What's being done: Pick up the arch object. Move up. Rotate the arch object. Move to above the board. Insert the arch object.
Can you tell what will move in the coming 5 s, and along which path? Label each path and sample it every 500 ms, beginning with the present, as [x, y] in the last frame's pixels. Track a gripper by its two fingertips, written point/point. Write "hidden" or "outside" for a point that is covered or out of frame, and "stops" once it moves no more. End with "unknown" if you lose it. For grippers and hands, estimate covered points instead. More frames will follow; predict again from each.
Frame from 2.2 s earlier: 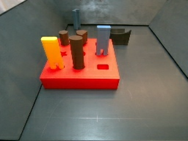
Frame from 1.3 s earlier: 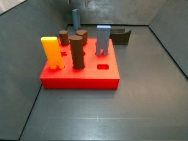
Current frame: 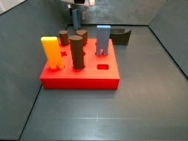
blue-grey arch peg: [76, 19] [77, 19] [77, 18] [77, 16] [77, 10] [80, 4] [81, 0] [82, 0] [81, 0] [81, 0] [81, 8]
gripper: [83, 19]/[72, 16] [80, 17]/[75, 16] [80, 17]/[74, 15] [80, 15]/[75, 14] [79, 7]/[74, 6] [84, 2]/[77, 1] outside outside outside outside [86, 2]/[77, 2]

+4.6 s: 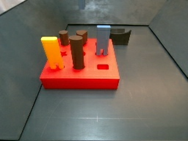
blue-grey arch peg: [81, 0] [81, 10] [82, 22] [83, 32] stops
gripper: outside [86, 5]/[77, 5] [86, 19]/[78, 19] [87, 30]/[79, 30] [90, 30]/[75, 30] [92, 22]/[74, 22] [91, 15]/[73, 14] [90, 16]/[74, 13] [88, 17]/[76, 13] [85, 18]/[79, 12] [82, 18]/[82, 12]

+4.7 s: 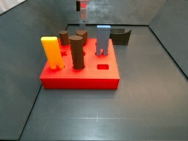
blue-grey arch peg: [83, 32] [83, 32] [83, 32] [83, 31] [84, 20] [83, 8] hidden hidden hidden hidden hidden
gripper: [84, 18]/[80, 12] [81, 18]/[82, 12] [81, 29]/[82, 22] [82, 33]/[83, 30] [83, 22]/[83, 19] [82, 7]/[82, 5] outside outside outside outside outside

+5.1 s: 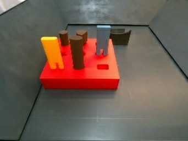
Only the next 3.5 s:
blue-grey arch peg: hidden hidden hidden hidden [107, 0] [111, 9] [107, 25] [104, 32]
gripper: outside outside outside outside outside [119, 5]/[108, 5] [111, 24]/[101, 24] [111, 33]/[101, 32]

